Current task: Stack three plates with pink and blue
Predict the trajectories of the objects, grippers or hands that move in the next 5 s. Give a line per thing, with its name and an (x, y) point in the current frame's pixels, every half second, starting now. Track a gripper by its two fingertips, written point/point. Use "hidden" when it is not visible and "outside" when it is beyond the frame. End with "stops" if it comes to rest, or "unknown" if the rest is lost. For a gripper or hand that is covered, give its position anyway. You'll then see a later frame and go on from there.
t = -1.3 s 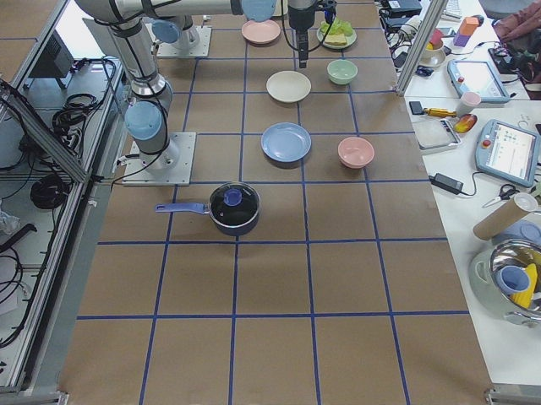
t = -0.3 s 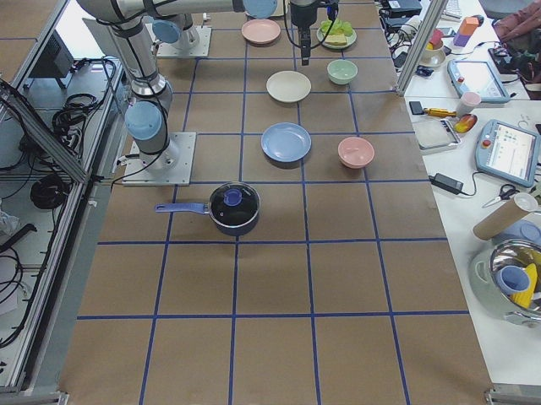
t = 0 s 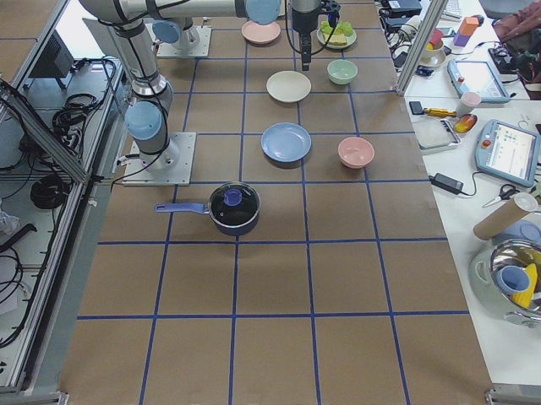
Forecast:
blue plate: (286, 142) (286, 142) (286, 142) (286, 142) (286, 142) (286, 142) (286, 141) (292, 136) (297, 131) (303, 126) (304, 126)
pink plate: (260, 31) (260, 31) (260, 31) (260, 31) (260, 31) (260, 31) (261, 31) (266, 29) (271, 28) (276, 26) (285, 42)
robot's left gripper: outside outside outside outside (267, 11)/(269, 23) (257, 29)/(258, 39) (255, 34)/(256, 43) (256, 39)/(256, 41) (263, 37)/(263, 38) (276, 34)/(276, 35) (291, 47)/(291, 48)
robot's right gripper: (304, 53)/(306, 70) (306, 65)/(307, 82) (311, 89)/(311, 107) (303, 128)/(302, 146) (290, 145)/(289, 162) (287, 151)/(286, 166) (287, 154)/(287, 160) (288, 154)/(288, 155) (299, 146)/(299, 147) (303, 144)/(303, 145) (304, 144)/(304, 145)

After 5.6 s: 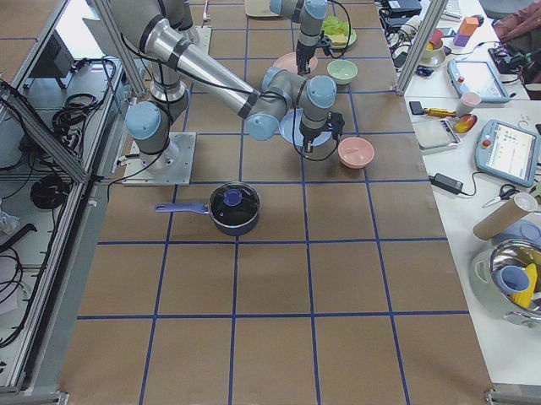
blue plate: (305, 127) (306, 128) (307, 127) (306, 122) (302, 113) (295, 95) (291, 87) (288, 84) stops
pink plate: (295, 64) hidden hidden hidden (288, 86) stops
robot's left gripper: (299, 74)/(299, 75) (294, 84)/(294, 85) (292, 88)/(292, 89) (295, 79)/(297, 87) (301, 35)/(306, 48) (296, 2)/(300, 13) outside/(291, 7) outside stops
robot's right gripper: (306, 146)/(306, 147) (307, 147)/(307, 148) (308, 147)/(308, 148) (308, 144)/(308, 145) (302, 134)/(302, 135) (293, 110)/(293, 110) (282, 97)/(282, 97) (280, 95)/(280, 96) (290, 89)/(288, 94) (306, 82)/(303, 93) (316, 90)/(315, 102)

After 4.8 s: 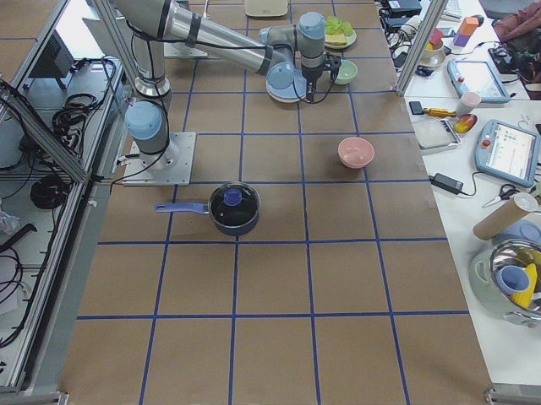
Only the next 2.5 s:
robot's right gripper: (313, 88)/(311, 99) (312, 83)/(312, 94) (305, 63)/(306, 76) (304, 56)/(306, 72) (301, 52)/(303, 69) (299, 52)/(301, 69)

